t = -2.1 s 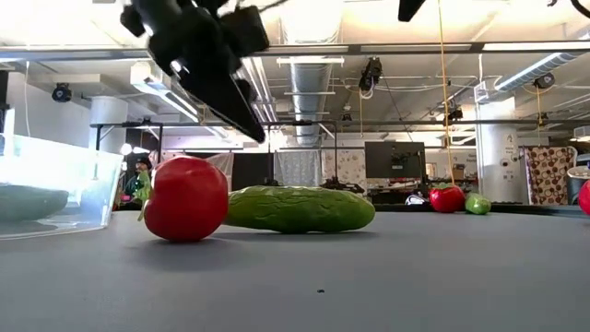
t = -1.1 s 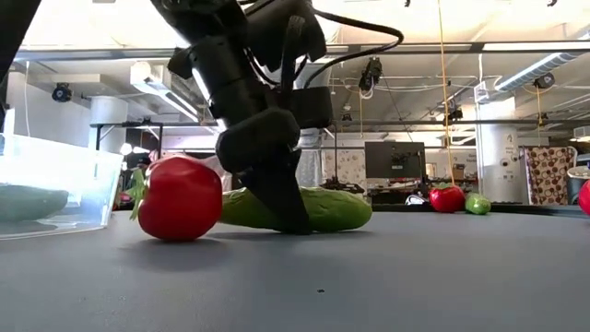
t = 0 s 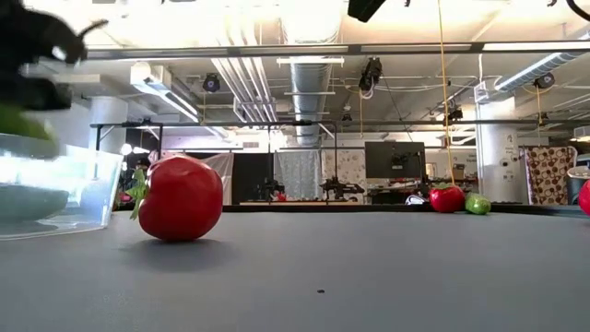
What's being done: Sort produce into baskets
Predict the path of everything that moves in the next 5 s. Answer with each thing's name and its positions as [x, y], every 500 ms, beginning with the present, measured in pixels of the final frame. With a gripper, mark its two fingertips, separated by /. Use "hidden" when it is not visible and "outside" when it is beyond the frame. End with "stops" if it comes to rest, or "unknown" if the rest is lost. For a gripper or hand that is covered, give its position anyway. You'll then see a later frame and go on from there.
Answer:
green cucumber: [13, 135] [26, 198] [27, 201] stops
green cucumber: hidden hidden hidden hidden hidden hidden hidden hidden [139, 113] [58, 80] [36, 117]
robot's left gripper: outside outside [64, 143]/[37, 143] [151, 109]/[177, 111] [141, 163]/[168, 164] [138, 200]/[166, 201] [145, 205]/[170, 204] [153, 193]/[169, 193] [154, 115]/[157, 111] [30, 78]/[6, 56] outside
robot's right gripper: [355, 17]/[364, 22] [343, 17]/[356, 23] outside outside outside outside outside outside outside outside outside

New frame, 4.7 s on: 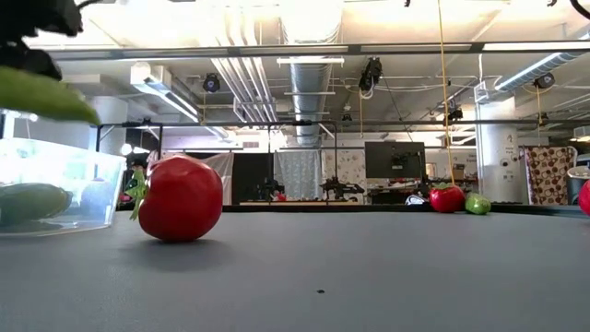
green cucumber: [39, 95] [34, 131] [31, 160] [30, 184] [39, 192] stops
robot's left gripper: [4, 100]/outside outside outside [2, 168]/outside [93, 98]/[63, 97] [165, 34]/[166, 36] [180, 58]/[190, 51] [208, 51]/[220, 52] [215, 57]/[228, 57] stops
robot's right gripper: outside outside outside outside outside [357, 73]/[376, 70] [432, 151]/[451, 143] [458, 187]/[484, 176] [466, 203]/[489, 195] [465, 205]/[484, 200] [470, 205]/[492, 198]

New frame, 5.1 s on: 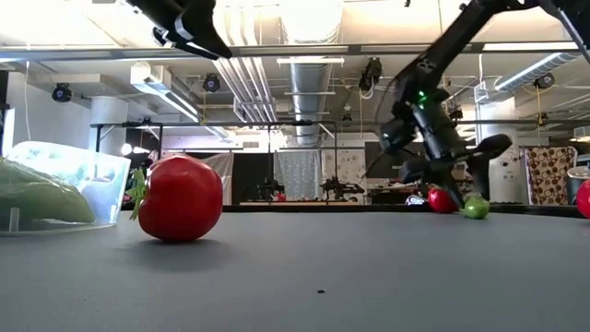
green cucumber: [475, 207] [404, 201] [312, 184] [226, 111] [243, 152] [250, 145] [225, 119] [153, 89] [81, 59] [67, 89] [62, 123]
robot's left gripper: [220, 58]/[231, 57] [217, 53]/[228, 52] [173, 9]/[181, 2] outside [162, 78]/[157, 54] [198, 130]/[185, 115] [235, 138]/[231, 132] [191, 126]/[187, 120] [59, 72]/[47, 55] [23, 125]/[10, 112] [41, 94]/[31, 77]
robot's right gripper: [464, 205]/[486, 199] [387, 212]/[414, 213] [310, 189]/[326, 197] [194, 88]/[208, 102] [262, 167]/[271, 171] [267, 154]/[274, 158] [261, 138]/[270, 143] [273, 120]/[287, 129] [260, 113]/[278, 121] [255, 110]/[272, 119] [270, 82]/[287, 95]

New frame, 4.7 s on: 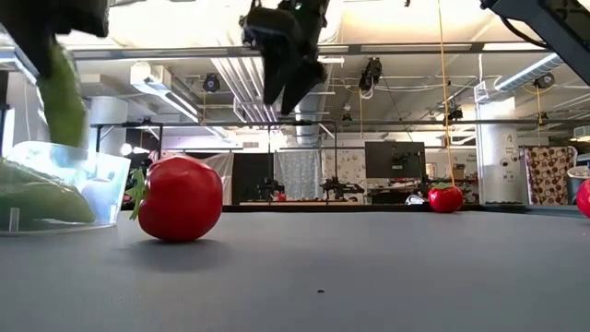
green cucumber: [61, 101] [63, 137] [65, 159] stops
red tomato: [180, 198] [180, 198] [180, 198] [180, 198] [180, 198] [180, 198] [176, 198] [170, 198] [164, 198] [173, 198] [157, 196]
robot's left gripper: [52, 96]/[44, 77] [43, 102]/[34, 86] [109, 104]/[103, 83] [123, 68]/[110, 32] [144, 79]/[132, 48] [148, 135]/[124, 127] [148, 145]/[116, 131] [212, 153]/[151, 156] [209, 199]/[124, 203] [212, 196]/[151, 202] [193, 198]/[139, 200]
robot's right gripper: [269, 103]/[284, 113] [267, 81]/[285, 94] [226, 69]/[244, 91] [228, 59]/[245, 89] [317, 47]/[321, 78] [358, 66]/[369, 70] [354, 69]/[371, 74] [368, 72]/[391, 78] [372, 72]/[401, 79] [364, 75]/[392, 81] [361, 74]/[388, 79]

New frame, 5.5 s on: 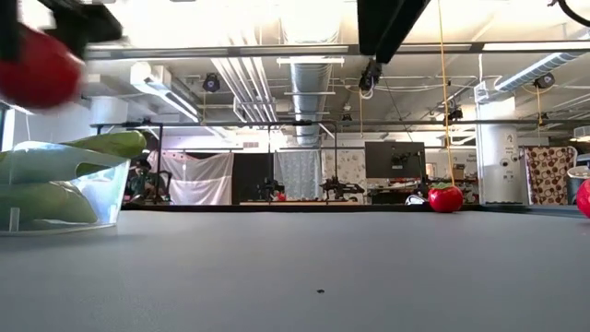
robot's left gripper: [71, 87]/[18, 63] outside outside outside outside [114, 38]/[128, 31] [123, 84]/[144, 88] [99, 131]/[124, 134] [74, 164]/[111, 166] [79, 189]/[118, 189] [71, 209]/[106, 213]
robot's right gripper: [371, 57]/[385, 65] [378, 43]/[387, 48] [387, 23]/[400, 36] [388, 15]/[397, 29] [377, 7]/[384, 18] [365, 37]/[380, 37] [373, 81]/[387, 72] [320, 97]/[329, 96] [324, 119]/[330, 119] [323, 123]/[329, 123] [322, 123]/[330, 124]

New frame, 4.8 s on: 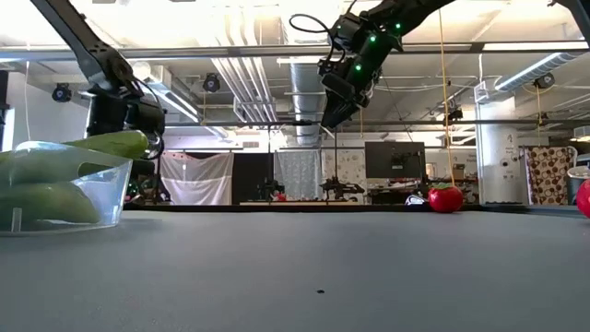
robot's left gripper: [72, 206]/[112, 209] [72, 207]/[101, 212] [92, 191]/[115, 197] [167, 101]/[186, 97] [107, 29]/outside outside outside outside outside outside outside
robot's right gripper: [322, 123]/[330, 124] [319, 120]/[328, 124] [318, 109]/[330, 116] [301, 91]/[315, 101] [319, 77]/[329, 91] [380, 46]/[389, 75] [368, 83]/[396, 108] [338, 66]/[371, 97] [307, 55]/[340, 87] [312, 85]/[346, 112] [494, 125]/[503, 129]

